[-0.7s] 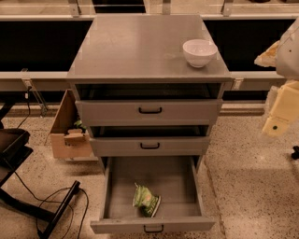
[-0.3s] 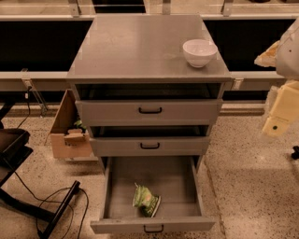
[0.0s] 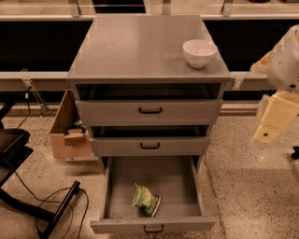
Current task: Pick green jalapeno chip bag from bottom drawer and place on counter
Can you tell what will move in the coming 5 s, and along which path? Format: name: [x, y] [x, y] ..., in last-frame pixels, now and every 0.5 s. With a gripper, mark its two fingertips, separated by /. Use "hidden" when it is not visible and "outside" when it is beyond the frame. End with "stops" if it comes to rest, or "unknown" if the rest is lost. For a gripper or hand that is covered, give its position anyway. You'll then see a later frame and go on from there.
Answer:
green jalapeno chip bag: [146, 200] [146, 200] [146, 200] [146, 200] [146, 200] [146, 200] [146, 200] [146, 200] [146, 201] [147, 201] [159, 194]
robot gripper: [259, 142]/[252, 70] [221, 170]/[225, 105] [197, 186]/[204, 129] [180, 196]/[187, 148] [174, 199]/[181, 155] [162, 199]/[169, 159] [152, 201]/[159, 166] [142, 206]/[151, 175] [134, 215]/[144, 188] [137, 209]/[142, 193] [151, 193]/[153, 188]

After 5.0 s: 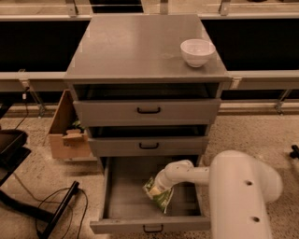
green jalapeno chip bag: [159, 194] [172, 178] [184, 161] [193, 139] [195, 106] [191, 73] [176, 40] [165, 19] [157, 15] [143, 10] [136, 6]
robot gripper: [151, 193]/[153, 188] [165, 175]/[167, 168] [178, 157]/[182, 148] [188, 133]/[192, 123] [192, 100]/[195, 88] [188, 64]/[191, 54] [169, 27]/[172, 22] [156, 1]/[158, 0] [150, 1]/[152, 0] outside outside

